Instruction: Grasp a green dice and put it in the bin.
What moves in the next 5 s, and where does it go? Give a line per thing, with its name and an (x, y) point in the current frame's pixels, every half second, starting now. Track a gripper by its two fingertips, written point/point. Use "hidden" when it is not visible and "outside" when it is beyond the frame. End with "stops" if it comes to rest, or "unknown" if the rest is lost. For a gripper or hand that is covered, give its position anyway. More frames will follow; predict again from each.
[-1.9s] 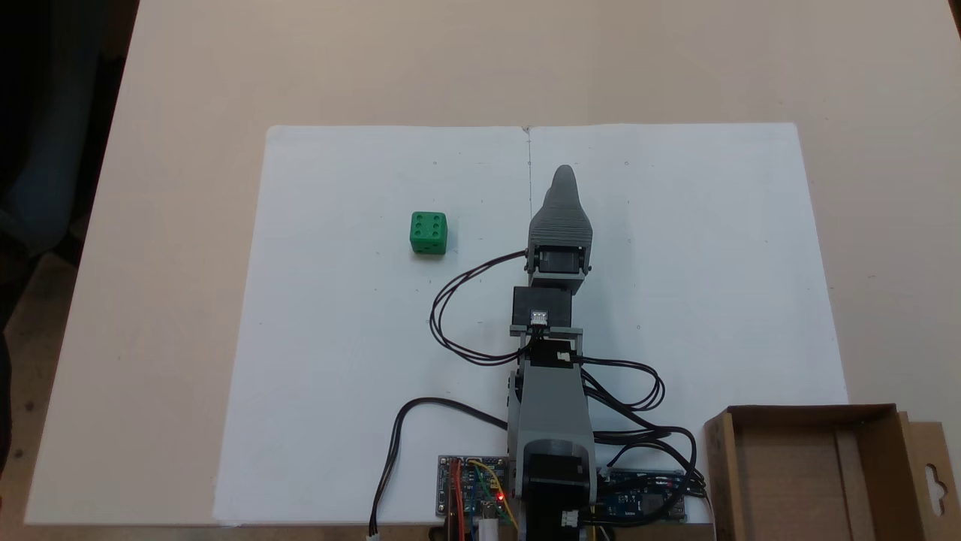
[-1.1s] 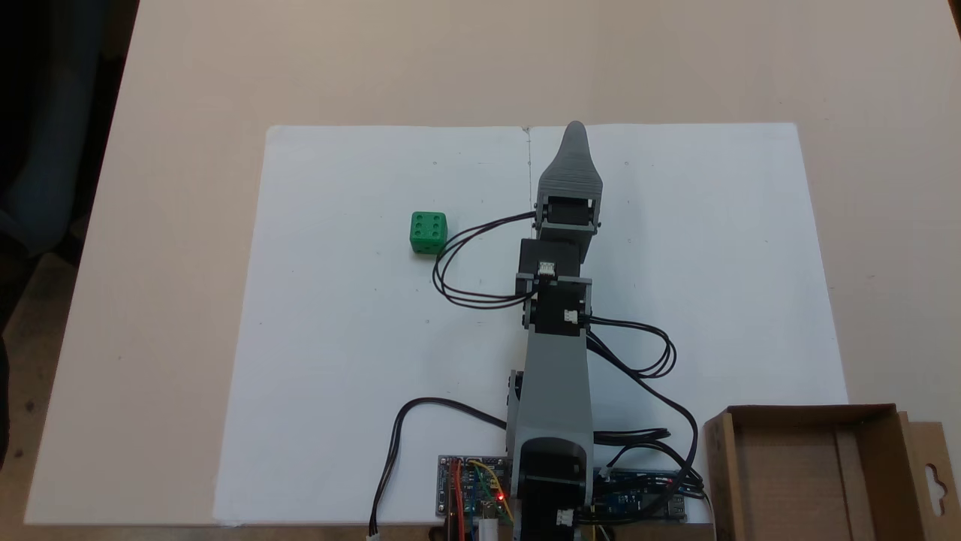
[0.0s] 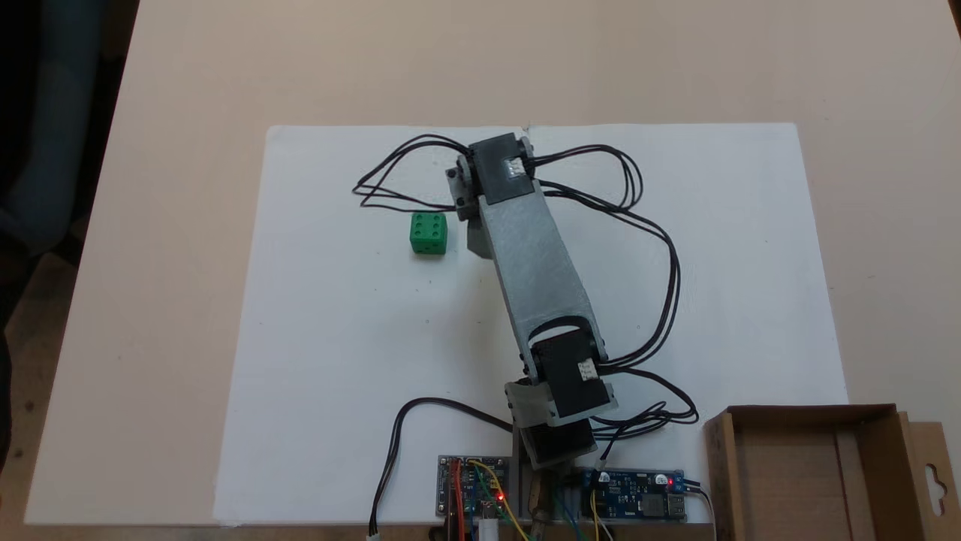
gripper: (439, 135)/(473, 179) (393, 148)/(439, 179) (388, 160)/(433, 189) (384, 159)/(428, 186) (372, 166)/(416, 191) (355, 175)/(400, 197) (359, 186)/(403, 206) (363, 189)/(407, 205) (358, 193)/(403, 207) (361, 196)/(400, 209) (374, 197)/(399, 206)

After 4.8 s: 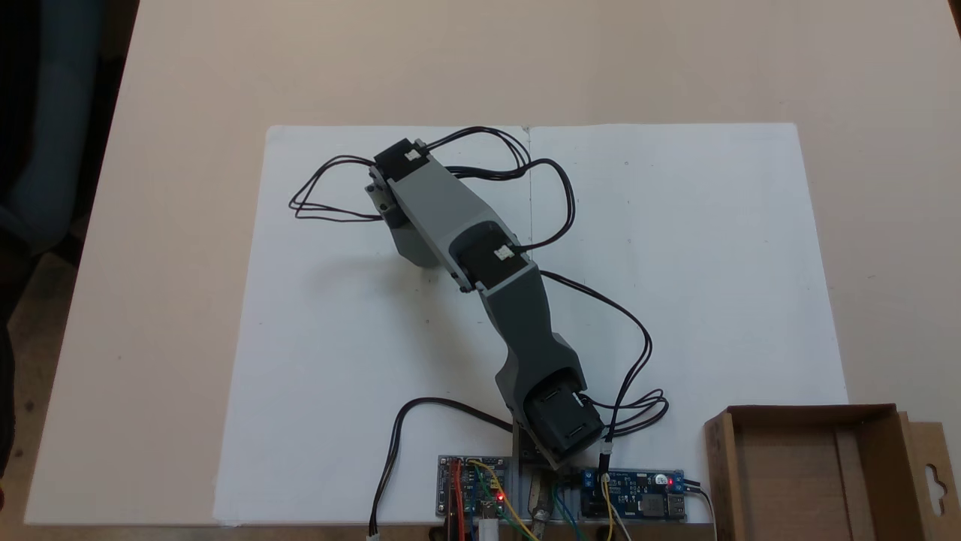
gripper: (362, 195)/(398, 207) (388, 189)/(411, 198) (603, 64)/(613, 93) (897, 242)/(863, 262) (944, 450)/(901, 437) (958, 477)/(895, 453) outside/(941, 393) (794, 58)/(756, 108) (579, 27)/(570, 81) (557, 121)/(550, 163) (552, 174)/(545, 205)

